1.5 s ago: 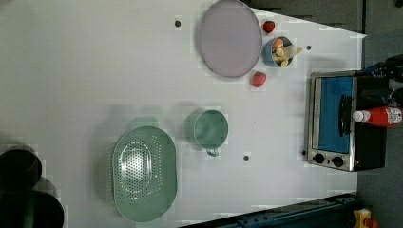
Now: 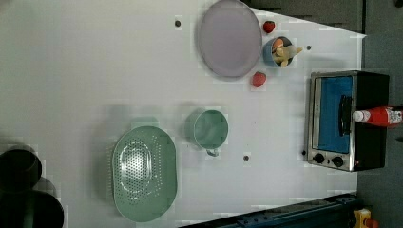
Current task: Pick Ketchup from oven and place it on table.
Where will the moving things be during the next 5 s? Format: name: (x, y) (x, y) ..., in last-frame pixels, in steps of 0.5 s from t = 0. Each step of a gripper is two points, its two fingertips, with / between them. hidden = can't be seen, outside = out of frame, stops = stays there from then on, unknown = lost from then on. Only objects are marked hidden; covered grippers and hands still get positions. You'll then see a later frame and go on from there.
red ketchup bottle: (382, 117) (382, 117) (382, 117) (382, 116) (383, 116) (386, 118) (397, 121) hidden (381, 95) (316, 96) (288, 109)
black two-finger gripper: outside outside outside (387, 103)/(388, 129) (386, 105)/(388, 127) (390, 106)/(392, 128) outside outside outside (305, 84)/(327, 102) (280, 98)/(297, 114)

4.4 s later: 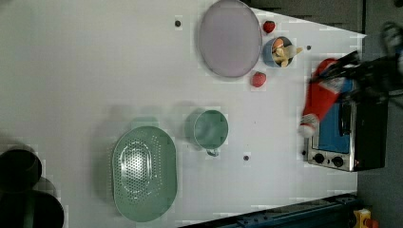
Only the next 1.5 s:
red ketchup bottle: (323, 93) (289, 106) (281, 120) (264, 123)
black two-finger gripper: (311, 81)/(334, 100) (281, 96)/(299, 111) (278, 108)/(291, 126) (267, 108)/(280, 128)

